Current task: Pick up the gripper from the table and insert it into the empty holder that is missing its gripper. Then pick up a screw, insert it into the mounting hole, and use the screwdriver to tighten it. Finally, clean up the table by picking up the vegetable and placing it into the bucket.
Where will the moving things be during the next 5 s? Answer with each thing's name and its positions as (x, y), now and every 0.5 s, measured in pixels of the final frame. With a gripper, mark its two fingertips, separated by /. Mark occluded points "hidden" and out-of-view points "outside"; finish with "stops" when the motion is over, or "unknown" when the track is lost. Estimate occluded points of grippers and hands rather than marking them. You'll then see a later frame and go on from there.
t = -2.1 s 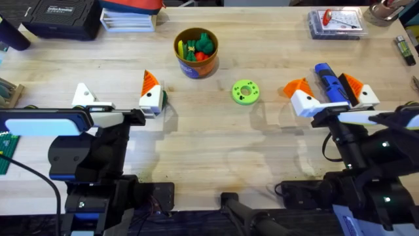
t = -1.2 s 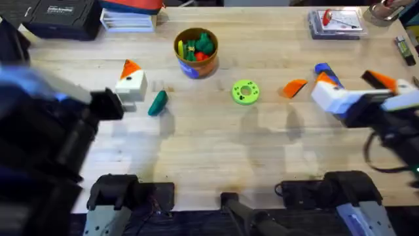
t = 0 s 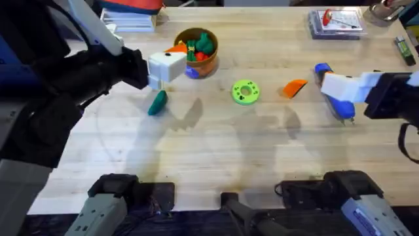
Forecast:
orange gripper finger: (295, 88) (295, 88) (295, 88) (295, 88) (295, 88) (295, 88) (295, 88) (295, 88) (295, 88) (298, 82) (301, 74)
robot's left gripper: (144, 33)/(180, 45) (152, 44)/(186, 58) (158, 72)/(192, 95) (164, 79)/(194, 101) (179, 89)/(205, 115) (188, 94)/(211, 123) stops
robot's right gripper: (326, 74)/(369, 74) (326, 74)/(369, 74) (326, 74)/(369, 74) (326, 74)/(368, 74) (326, 74)/(369, 74) (326, 74)/(369, 74) (326, 74)/(369, 74) (326, 74)/(369, 74) (303, 76)/(339, 73) (285, 93)/(305, 83) (295, 87)/(295, 87)

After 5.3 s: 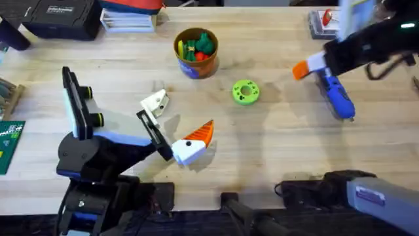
orange gripper finger: (304, 69) (257, 60) (193, 92) (183, 101) (180, 102) (178, 102) (173, 103) (171, 104) (174, 105) stops
robot's right gripper: (307, 66)/(307, 66) (266, 58)/(266, 58) (202, 88)/(202, 88) (193, 98)/(193, 98) (190, 99)/(190, 99) (188, 95)/(188, 95) (175, 97)/(175, 97) (173, 95)/(173, 95) (171, 93)/(176, 99) (170, 82)/(185, 101) (196, 61)/(209, 80)

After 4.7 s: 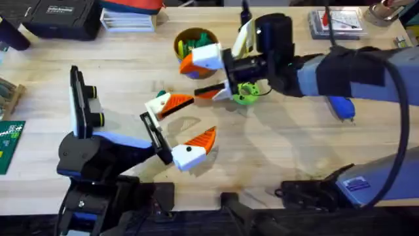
robot's right gripper: (181, 70)/(193, 90) (206, 67)/(223, 83) (229, 77)/(257, 74) (231, 83)/(257, 72) (237, 91)/(252, 83) (234, 101)/(243, 95) (239, 98)/(241, 96) (240, 94)/(240, 94) (222, 58)/(222, 58) (166, 82)/(166, 82) (162, 93)/(162, 93)

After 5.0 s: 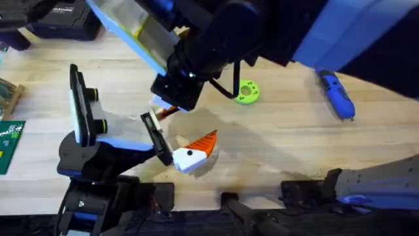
orange gripper finger: (176, 104) (176, 104) (176, 104) hidden hidden hidden (177, 104) (184, 114) (187, 118) stops
small black screw: hidden hidden hidden hidden hidden hidden (164, 103) (170, 114) (172, 119) stops
robot's left gripper: (195, 102)/(214, 132) (195, 102)/(214, 132) (195, 102)/(214, 132) (195, 102)/(214, 132) (195, 102)/(215, 132) (195, 102)/(215, 132) (195, 102)/(215, 132) (204, 116)/(204, 116) stops
robot's right gripper: (162, 93)/(162, 93) (161, 94)/(161, 94) (161, 98)/(161, 98) (156, 105)/(162, 94) (171, 97)/(192, 62) (227, 80)/(252, 63) (263, 106)/(280, 80) (261, 114)/(275, 83) (268, 99)/(290, 77) (310, 81)/(340, 79) (324, 86)/(351, 81)

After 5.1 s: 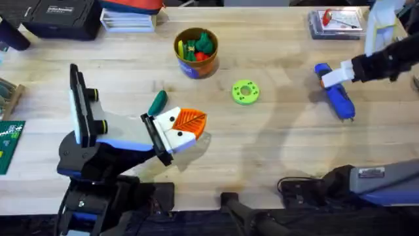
blue electric screwdriver: (335, 92) (335, 92) (335, 92) (333, 94) (345, 78) (361, 58) (312, 35) (227, 34) (192, 45) (183, 50) (181, 52)
robot's right gripper: (323, 86)/(349, 80) (310, 84)/(331, 76) (311, 87)/(331, 79) (322, 83)/(322, 83) (327, 76)/(327, 76) (378, 24)/(378, 24) outside outside (181, 16)/(181, 16) (173, 21)/(173, 21) (171, 25)/(171, 25)

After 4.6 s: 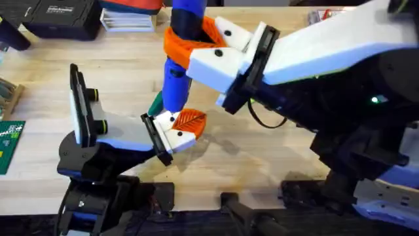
blue electric screwdriver: (182, 51) (181, 52) (180, 53) (179, 54) (192, 38) hidden hidden (307, 55) (306, 62) stops
robot's right gripper: (172, 23)/(172, 23) (170, 27)/(170, 27) (169, 30)/(169, 30) (169, 31)/(169, 31) (171, 17)/(171, 17) (234, 4)/(234, 4) (301, 33)/(301, 33) (293, 65)/(293, 65) (288, 71)/(304, 47) (291, 62)/(320, 41) (277, 73)/(307, 54)

